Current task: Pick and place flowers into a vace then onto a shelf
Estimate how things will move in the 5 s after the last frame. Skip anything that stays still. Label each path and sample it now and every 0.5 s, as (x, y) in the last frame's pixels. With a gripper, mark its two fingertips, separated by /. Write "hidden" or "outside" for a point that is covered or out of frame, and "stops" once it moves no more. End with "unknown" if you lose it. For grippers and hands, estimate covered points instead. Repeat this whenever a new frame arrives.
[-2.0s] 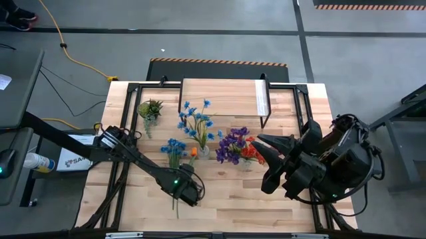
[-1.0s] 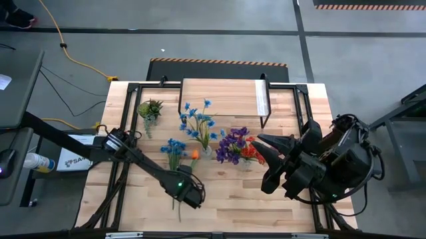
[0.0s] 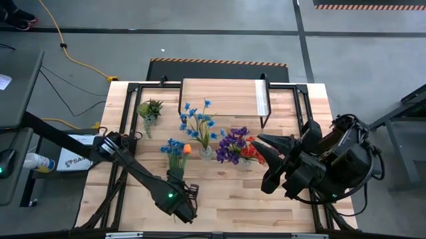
orange tulip: (182, 176) (170, 183) (184, 179) (188, 178) (191, 177) (204, 158) (203, 154) (208, 138) (204, 141) (192, 141) (179, 141)
robot's left gripper: (178, 182)/(178, 182) (166, 192)/(166, 192) (181, 190)/(181, 190) (188, 190)/(188, 190) (192, 182)/(192, 182) (203, 154)/(203, 154) (202, 152)/(202, 152) (205, 138)/(205, 138) (205, 141)/(205, 141) (196, 151)/(196, 151) (184, 149)/(184, 149)

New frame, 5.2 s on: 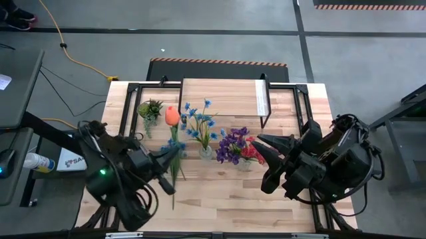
orange tulip: (174, 141) (179, 157) (184, 174) (180, 182) (164, 178) (178, 166) (192, 155) (201, 147) (204, 146) (206, 144) (208, 143)
robot's left gripper: (179, 146)/(179, 146) (173, 138)/(173, 138) (181, 151)/(181, 151) (192, 191)/(192, 191) (181, 177)/(181, 177) (197, 169)/(197, 169) (200, 158)/(200, 158) (203, 149)/(203, 149) (206, 145)/(206, 145) (207, 142)/(207, 142) (208, 139)/(208, 139)
robot's right gripper: (253, 141)/(256, 136) (252, 140)/(256, 135) (251, 135)/(254, 129) (251, 137)/(254, 132) (250, 137)/(254, 132) (250, 137)/(254, 132) (251, 137)/(254, 132) (250, 137)/(254, 131) (246, 128)/(250, 122) (240, 124)/(243, 119) (239, 125)/(243, 120)

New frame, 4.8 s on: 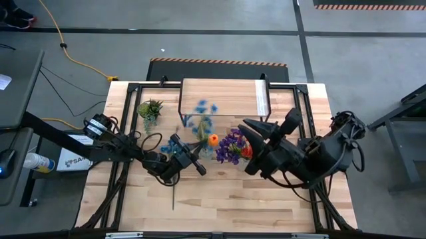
orange tulip: (208, 143) (208, 142) (208, 141) (208, 139) (208, 139) (208, 139) (208, 139) (208, 141) (206, 144) (203, 147) (199, 145)
robot's left gripper: (208, 140)/(208, 140) (209, 140)/(209, 140) (210, 141)/(210, 141) (208, 139)/(209, 141) (206, 137)/(208, 139) (207, 139)/(209, 140) (207, 138)/(211, 143) (207, 138)/(211, 143) (203, 143)/(207, 148) (204, 146)/(208, 150) (197, 145)/(202, 149)

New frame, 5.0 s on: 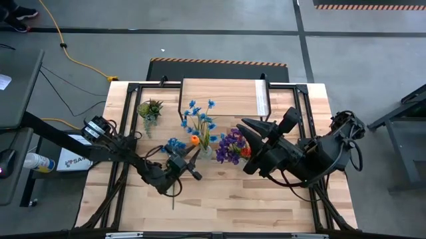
orange tulip: (199, 145) (200, 146) (212, 149) stops
robot's left gripper: (197, 145)/(202, 149) (192, 151)/(196, 156) (184, 167)/(188, 172) (174, 188)/(176, 195) (167, 194)/(170, 202) (169, 195)/(171, 202) (169, 214)/(169, 220) (155, 186)/(156, 192) (125, 200)/(124, 209) (104, 147)/(102, 155) (119, 144)/(120, 151)

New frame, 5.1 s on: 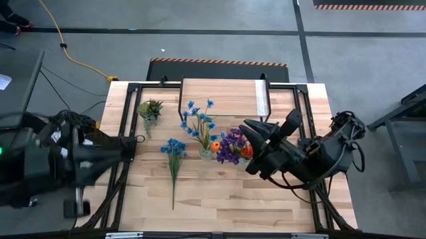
robot's left gripper: (122, 152)/(122, 158) (164, 210)/(163, 216) (167, 197)/(169, 203) (161, 190)/(165, 193) (161, 188)/(165, 189) (163, 187)/(167, 188) (167, 185)/(172, 186) (171, 183)/(179, 185) (170, 182)/(178, 183) (170, 183)/(179, 184) (171, 184)/(174, 184)
robot's right gripper: (241, 126)/(244, 121) (241, 125)/(244, 120) (245, 132)/(248, 127) (245, 133)/(248, 128) (246, 136)/(249, 131) (247, 139)/(250, 134) (248, 140)/(251, 135) (248, 141)/(251, 136) stops

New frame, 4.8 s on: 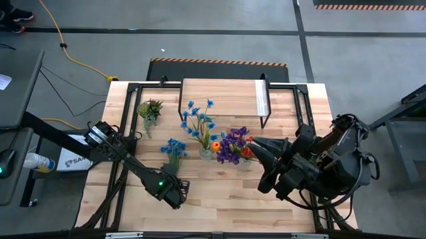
blue flower bunch: (174, 165) (169, 168) (165, 172) (161, 176) (160, 179) (166, 176) (158, 162) (165, 183) (177, 178) (165, 168) (151, 150)
robot's left gripper: (171, 183)/(177, 184) (170, 184)/(172, 185) (165, 188)/(166, 188) (158, 198)/(159, 198) (154, 207)/(155, 207) (159, 209)/(160, 210) (166, 189)/(167, 191) (175, 181)/(176, 182) (182, 182)/(182, 183) (180, 181)/(181, 182) (167, 168)/(167, 170)

